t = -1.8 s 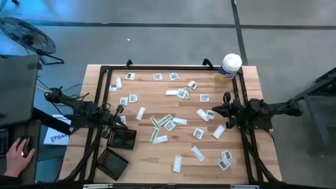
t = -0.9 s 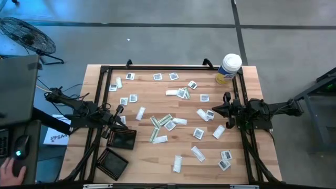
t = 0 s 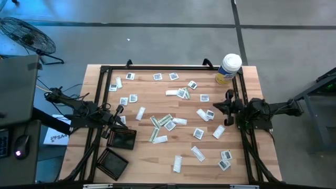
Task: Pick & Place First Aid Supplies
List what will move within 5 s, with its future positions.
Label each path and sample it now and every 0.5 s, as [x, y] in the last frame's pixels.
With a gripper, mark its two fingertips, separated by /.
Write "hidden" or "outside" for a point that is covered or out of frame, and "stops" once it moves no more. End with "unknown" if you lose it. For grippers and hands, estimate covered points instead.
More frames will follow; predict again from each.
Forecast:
robot's right gripper: [213, 104]/[213, 104] [219, 92]/[219, 92] [208, 104]/[208, 104] [200, 115]/[200, 114] [210, 125]/[211, 122] [211, 122]/[212, 118] [210, 119]/[211, 116] [211, 119]/[212, 116] [213, 120]/[214, 118] stops

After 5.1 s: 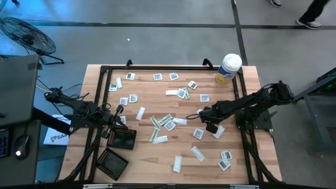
robot's left gripper: [128, 129]/[128, 130] [130, 123]/[130, 123] [131, 112]/[131, 112] [136, 116]/[136, 116] [147, 120]/[147, 123] [158, 121]/[157, 131] [168, 126]/[166, 135] [167, 129]/[167, 130] [144, 129]/[144, 129] [120, 136]/[120, 136] [120, 135]/[120, 136]
robot's right gripper: [214, 119]/[214, 119] [201, 118]/[201, 118] [179, 125]/[179, 125] [176, 124]/[176, 124] [171, 128]/[171, 128] [171, 131]/[171, 131] [171, 131]/[171, 131] [171, 128]/[171, 128] [172, 131]/[172, 126] [171, 126]/[171, 121] [171, 127]/[171, 121]

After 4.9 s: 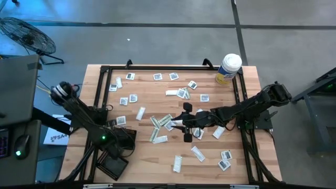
square alcohol wipe packet: [170, 125] [170, 125] [170, 125] [170, 125] [170, 125] [170, 125] [170, 125] [166, 130] [164, 132] stops
robot's left gripper: [120, 135]/[120, 136] [121, 138]/[121, 141] [127, 137]/[128, 141] [135, 127]/[136, 131] [138, 122]/[139, 126] [138, 122]/[140, 126] [140, 122]/[141, 126] [146, 120]/[147, 124] [161, 128]/[161, 132] [162, 129]/[161, 136] [164, 133]/[164, 134]
robot's right gripper: [171, 126]/[171, 121] [171, 127]/[171, 120] [171, 131]/[171, 124] [171, 136]/[171, 131] [171, 131]/[170, 128] [170, 132]/[170, 128] [171, 129]/[170, 127] [168, 133]/[168, 133] [167, 135]/[167, 135] [165, 134]/[165, 134] [164, 134]/[164, 134]

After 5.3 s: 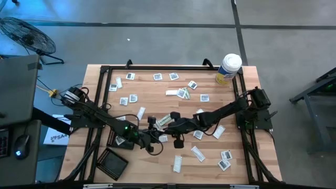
square alcohol wipe packet: [161, 131] hidden hidden hidden [129, 139] hidden hidden hidden hidden hidden hidden
robot's left gripper: [164, 132]/[164, 132] [141, 137]/[141, 137] [122, 137]/[122, 137] [127, 137]/[127, 140] [128, 126]/[129, 131] [134, 130]/[134, 135] [135, 129]/[135, 133] [136, 129]/[136, 134] [137, 130]/[137, 134] [139, 127]/[139, 132] [140, 127]/[140, 132]
robot's right gripper: [164, 133]/[164, 133] [165, 135]/[165, 130] [166, 134]/[166, 130] [166, 134]/[166, 130] [166, 134]/[166, 130] [167, 140]/[166, 135] [167, 140]/[166, 136] [168, 139]/[168, 134] [172, 136]/[172, 132] stops

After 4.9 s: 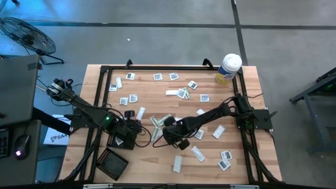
robot's left gripper: [140, 127]/[140, 132] [140, 128]/[140, 132] [140, 128]/[140, 132] [140, 127]/[140, 132] [142, 128]/[142, 133] [149, 132]/[149, 137] [158, 132]/[156, 138] [163, 137]/[161, 143] [162, 140]/[162, 141] [152, 143]/[152, 143] [117, 165]/[117, 165]
robot's right gripper: [173, 136]/[172, 134] [172, 140]/[171, 138] [174, 139]/[173, 136] [179, 139]/[179, 136] [179, 135]/[179, 134] [177, 137]/[177, 136] [173, 139]/[173, 139] [167, 143]/[167, 143] [164, 144]/[164, 144] [163, 143]/[163, 139] [162, 132]/[161, 126]

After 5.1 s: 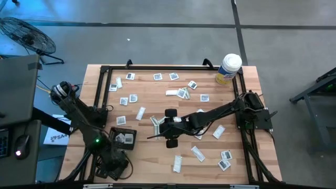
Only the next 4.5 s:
green printed wrapped bandage: [157, 132] [157, 132] [157, 132] [157, 132] [157, 132] [157, 132] [155, 133] [154, 134] [150, 135] hidden
robot's left gripper: [114, 166]/[114, 166] [114, 163]/[113, 164] [113, 157]/[111, 162] [134, 137]/[134, 142] [136, 130]/[136, 135] [137, 129]/[138, 134] [141, 127]/[142, 132] [149, 129]/[149, 134] [154, 130]/[154, 137] [151, 138]/[151, 138]
robot's right gripper: [161, 131]/[161, 126] [162, 131]/[161, 125] [159, 134]/[159, 129] [158, 142]/[157, 137] [158, 141]/[157, 137] [159, 137]/[159, 136] [158, 138]/[158, 138] [158, 139]/[158, 139] [154, 139]/[154, 139] [154, 139]/[154, 139]

